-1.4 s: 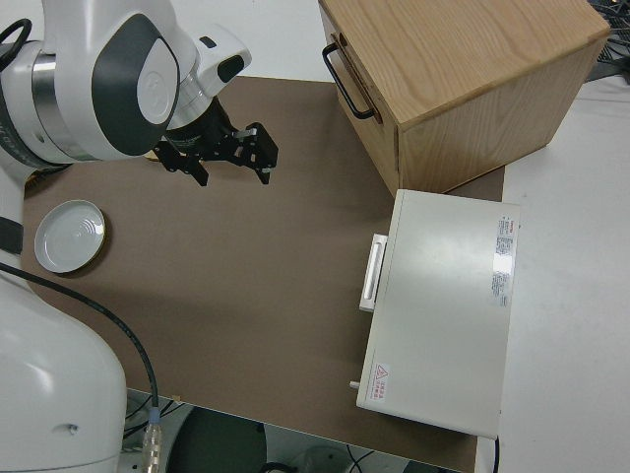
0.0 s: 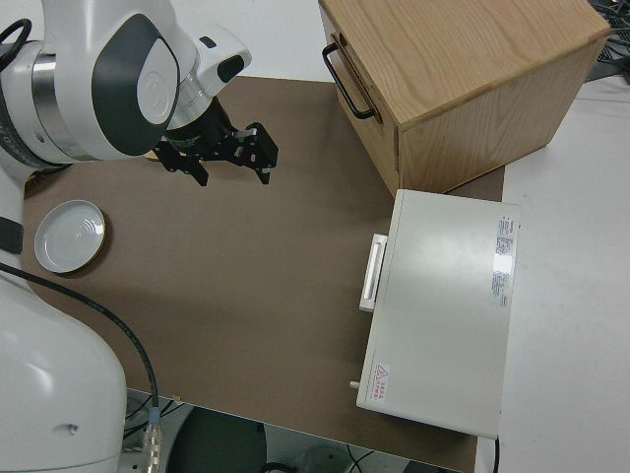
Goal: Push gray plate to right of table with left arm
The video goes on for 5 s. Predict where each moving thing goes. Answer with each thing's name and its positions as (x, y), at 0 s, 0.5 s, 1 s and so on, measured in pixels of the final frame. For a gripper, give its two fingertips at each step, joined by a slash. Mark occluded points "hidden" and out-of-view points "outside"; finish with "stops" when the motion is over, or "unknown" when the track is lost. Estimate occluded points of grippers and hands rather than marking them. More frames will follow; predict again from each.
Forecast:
gray plate: (70, 236) (70, 236) (70, 236) (70, 236) (71, 236) (80, 237) (108, 241) (136, 246) (161, 250) (184, 255) (200, 258)
left gripper: outside outside outside outside outside (50, 242)/(51, 238) (77, 248)/(78, 244) (103, 255)/(105, 250) (129, 260)/(131, 255) (153, 265)/(155, 260) (170, 269)/(172, 264)

